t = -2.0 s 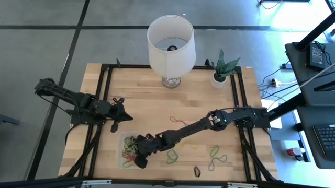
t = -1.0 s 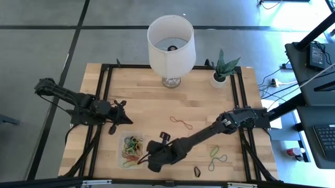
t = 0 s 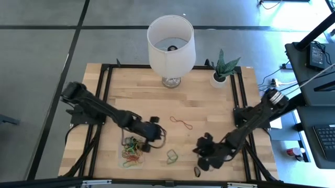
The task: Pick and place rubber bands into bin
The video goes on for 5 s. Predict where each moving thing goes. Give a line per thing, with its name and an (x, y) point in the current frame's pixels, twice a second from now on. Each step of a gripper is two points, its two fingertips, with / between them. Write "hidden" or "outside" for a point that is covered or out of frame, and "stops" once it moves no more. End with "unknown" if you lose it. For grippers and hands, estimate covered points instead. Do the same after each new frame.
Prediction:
gray-green rubber band: (173, 155) (173, 155) (173, 155) (173, 155) hidden hidden hidden (127, 150) (128, 149) hidden (129, 148)
robot's left gripper: (160, 138)/(160, 138) (176, 145)/(175, 149) (172, 148)/(171, 152) (171, 147)/(171, 147) (173, 135)/(173, 135) (162, 137)/(162, 137) (140, 141)/(140, 141) (133, 144)/(133, 144) (133, 143)/(132, 147) (134, 147)/(133, 152) (140, 137)/(139, 141)
robot's right gripper: (193, 152)/(193, 151) (204, 150)/(204, 150) (207, 153)/(207, 153) (207, 153)/(207, 153) (206, 152)/(206, 152) (201, 147)/(201, 147) (195, 144)/(195, 143) (190, 148)/(190, 148) (214, 150)/(216, 150) (217, 150)/(220, 149) (217, 149)/(217, 149)

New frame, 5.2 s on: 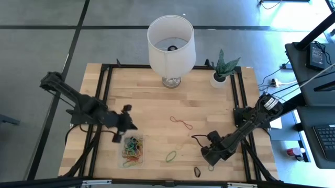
robot's left gripper: (138, 129)/(137, 130) (128, 109)/(128, 109) (126, 105)/(126, 105) (126, 104)/(126, 104) (126, 104)/(126, 104) (126, 104)/(126, 104) (126, 104)/(126, 104) (126, 104)/(126, 104) (138, 112)/(138, 112) (161, 132)/(161, 132) (173, 141)/(172, 146)
robot's right gripper: (216, 148)/(216, 148) (204, 144)/(204, 144) (159, 131)/(159, 131) (129, 140)/(129, 140) (133, 146)/(134, 143) (137, 144)/(139, 139) (147, 138)/(148, 136) (165, 144)/(165, 143) (188, 144)/(188, 144) (206, 142)/(206, 142) (215, 140)/(216, 140)

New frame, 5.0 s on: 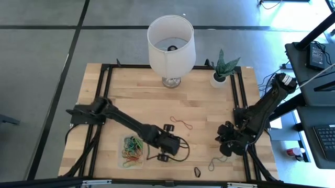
robot's left gripper: (173, 141)/(172, 146) (181, 142)/(180, 147) (179, 145)/(179, 148) (178, 144)/(178, 145) (174, 137)/(174, 137) (148, 136)/(148, 136) (131, 146)/(131, 146) (123, 153)/(123, 153) (125, 151)/(125, 151) (133, 153)/(133, 153) (134, 149)/(134, 150)
robot's right gripper: (215, 140)/(216, 140) (217, 140)/(217, 140) (217, 141)/(217, 141) (216, 142)/(216, 141) (214, 141)/(214, 141) (209, 139)/(209, 139) (203, 135)/(203, 135) (198, 139)/(198, 139) (194, 139)/(194, 139) (191, 142)/(191, 142) (192, 145)/(192, 145)

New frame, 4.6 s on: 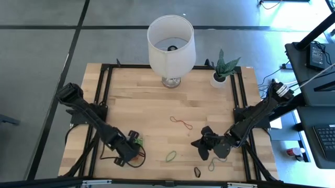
long gray rubber band: (217, 162) (217, 162) (217, 162) (217, 162) hidden hidden hidden hidden hidden (138, 156) (134, 159)
robot's left gripper: (134, 152)/(134, 152) (134, 149)/(133, 151) (131, 146)/(130, 150) (133, 133)/(133, 134) (136, 116)/(136, 116) (133, 110)/(133, 110) (133, 109)/(133, 109) (127, 102)/(127, 102) stops
robot's right gripper: (191, 144)/(191, 144) (192, 145)/(192, 145) (193, 145)/(193, 145) (193, 145)/(193, 145) (210, 155)/(211, 155) (210, 163)/(215, 161) (212, 162)/(212, 162) (198, 146)/(198, 146) (152, 135)/(152, 135) (135, 152)/(135, 152) (132, 161)/(132, 161)

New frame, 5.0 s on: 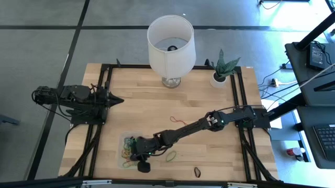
robot's left gripper: (125, 101)/(125, 101) (125, 101)/(125, 102) (125, 101)/(125, 102) (125, 101)/(125, 102) (137, 111)/(137, 111) (158, 129)/(158, 129) (173, 142)/(173, 144) (172, 148)/(172, 153) (172, 151)/(172, 154) (174, 152)/(174, 152) (154, 145)/(154, 145)
robot's right gripper: (132, 161)/(132, 161) (134, 160)/(135, 158) (138, 155)/(138, 152) (161, 144)/(161, 143) (179, 146)/(179, 146) (204, 145)/(204, 145) (210, 142)/(210, 142) (210, 143)/(210, 143) (210, 144)/(210, 144) (210, 144)/(210, 144) (207, 145)/(207, 145)

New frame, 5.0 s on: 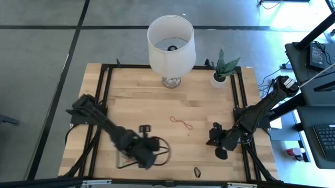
red rubber band: (181, 123) (181, 123) (181, 123) (181, 123) (181, 123) (181, 123) (181, 123) hidden (175, 126) (160, 133) (132, 140)
robot's left gripper: (154, 145)/(154, 145) (133, 154)/(133, 154) (130, 152)/(129, 154) (137, 150)/(137, 155) (167, 134)/(167, 136) (163, 127)/(163, 127) (145, 119)/(145, 119) (140, 117)/(140, 117) (139, 118)/(139, 118) stops
robot's right gripper: (207, 145)/(207, 145) (200, 141)/(200, 141) (197, 136)/(197, 136) (197, 135)/(197, 135) (195, 130)/(195, 130) (191, 131)/(191, 130) (183, 123)/(184, 122) (184, 126)/(185, 124) (183, 128)/(183, 128) (163, 132)/(163, 132) (133, 136)/(133, 136)

